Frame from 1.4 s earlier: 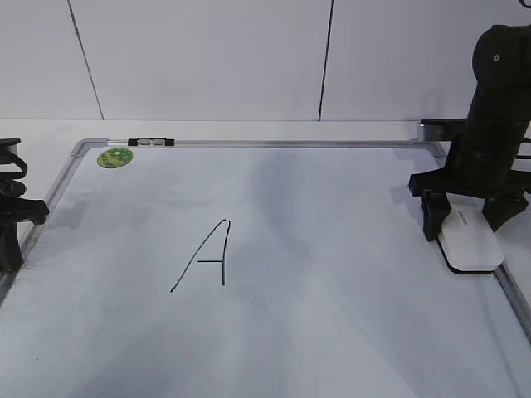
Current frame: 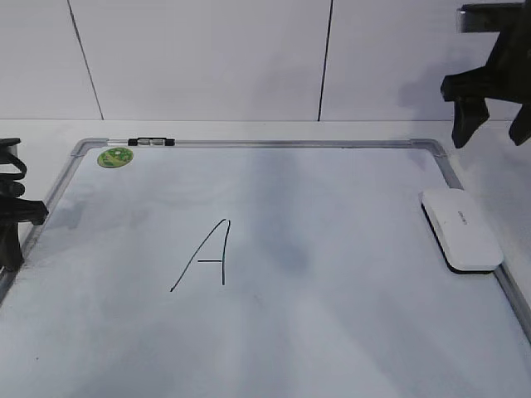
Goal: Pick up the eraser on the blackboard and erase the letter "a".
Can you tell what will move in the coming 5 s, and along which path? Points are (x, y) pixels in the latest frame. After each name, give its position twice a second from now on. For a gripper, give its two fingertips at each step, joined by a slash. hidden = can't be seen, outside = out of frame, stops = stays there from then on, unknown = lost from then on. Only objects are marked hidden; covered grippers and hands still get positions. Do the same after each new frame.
robot's left gripper: (43, 255)/(55, 254) (17, 231)/(47, 231) outside outside outside outside outside outside outside outside outside
robot's right gripper: (457, 146)/(510, 142) (469, 114)/(525, 112) (500, 44)/outside outside outside outside outside outside outside outside outside

